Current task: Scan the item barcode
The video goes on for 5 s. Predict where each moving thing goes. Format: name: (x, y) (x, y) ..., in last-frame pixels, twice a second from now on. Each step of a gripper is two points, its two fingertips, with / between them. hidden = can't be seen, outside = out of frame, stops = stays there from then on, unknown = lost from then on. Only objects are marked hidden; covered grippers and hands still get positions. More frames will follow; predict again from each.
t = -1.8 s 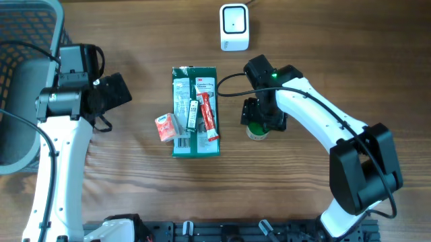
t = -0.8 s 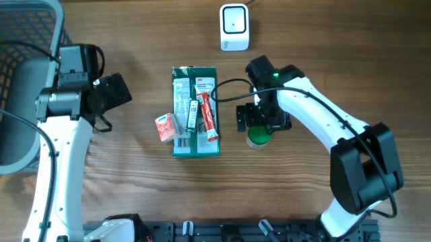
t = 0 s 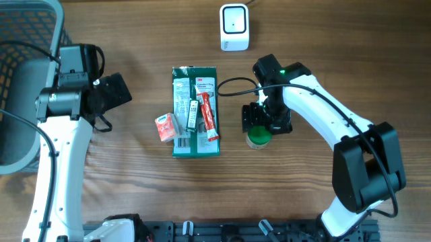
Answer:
right gripper: (246, 130)/(276, 132) (246, 130)/(276, 132) (240, 131)/(272, 134) (239, 129)/(272, 133) (237, 131)/(272, 136) (235, 135)/(269, 140) (237, 134)/(266, 140) (235, 134)/(267, 140) (237, 136)/(267, 142) (237, 137)/(268, 143) (243, 134)/(271, 140)

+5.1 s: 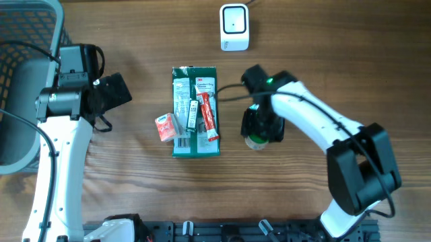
small jar with green lid: (257, 138) (234, 134) (223, 131) (225, 126) (246, 72) (240, 28) (232, 5) hidden hidden hidden (356, 71)
right gripper: (244, 133)/(271, 139) (226, 123)/(244, 142) (216, 118)/(230, 143) (218, 116)/(236, 135) (241, 62)/(251, 81) (236, 28)/(246, 31) (229, 10)/(240, 2) (229, 5)/(240, 0) (235, 5)/(245, 0) (261, 15)/(271, 14) (349, 58)/(363, 78)

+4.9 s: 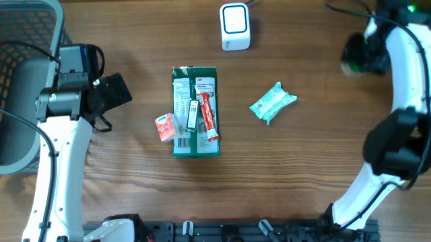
small jar with green lid: (353, 65) (369, 92) (378, 107) (379, 106) stops
right gripper: (347, 52)/(359, 71) (358, 79)/(380, 103) (346, 93)/(368, 118) (308, 94)/(320, 114) (269, 94)/(272, 110) (263, 100)/(264, 117) (265, 102)/(267, 119) (269, 89)/(271, 104) (272, 81)/(274, 96) stops

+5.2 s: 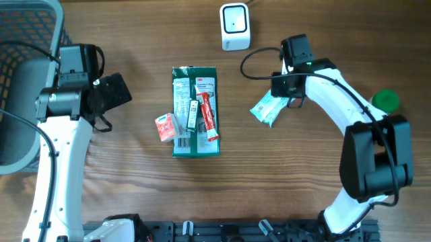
teal wipes packet: (273, 105) (273, 105) (273, 105) (273, 105) (273, 105) (273, 105) (267, 106) (260, 108) stops
right gripper: (273, 83)/(277, 97) (269, 102)/(281, 110) (266, 116)/(284, 120) (271, 103)/(285, 109) (289, 64)/(287, 78) (289, 65)/(286, 79) (277, 88)/(273, 102) (273, 95)/(270, 105) (270, 96)/(268, 105) (267, 97)/(265, 104) (271, 99)/(268, 106)

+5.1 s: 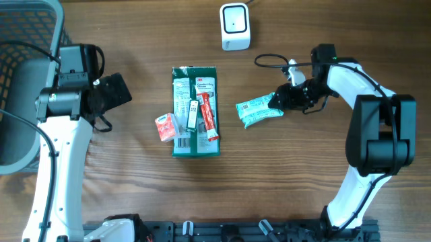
teal wipes packet: (259, 110) (257, 111) (255, 110) (250, 106) (251, 98) hidden hidden hidden hidden hidden hidden
right gripper: (272, 99)/(269, 107) (269, 105)/(266, 110) (267, 104)/(268, 108) (267, 98)/(268, 103) (265, 93)/(267, 98) outside outside outside outside (241, 3)/(246, 3) (242, 12)/(248, 11)

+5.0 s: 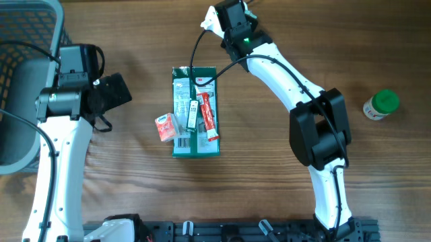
teal wipes packet: hidden hidden (289, 59) (302, 93) (307, 106) (317, 112) (327, 113) stops
right gripper: (242, 12)/(248, 11) (234, 5)/(241, 4) (288, 47)/(292, 56) (298, 61)/(299, 73) (285, 72)/(284, 86) (286, 97)/(294, 108) (286, 104)/(303, 112) (220, 99)/(225, 112) (184, 113)/(189, 129) (174, 117)/(181, 133) (164, 121)/(169, 137)

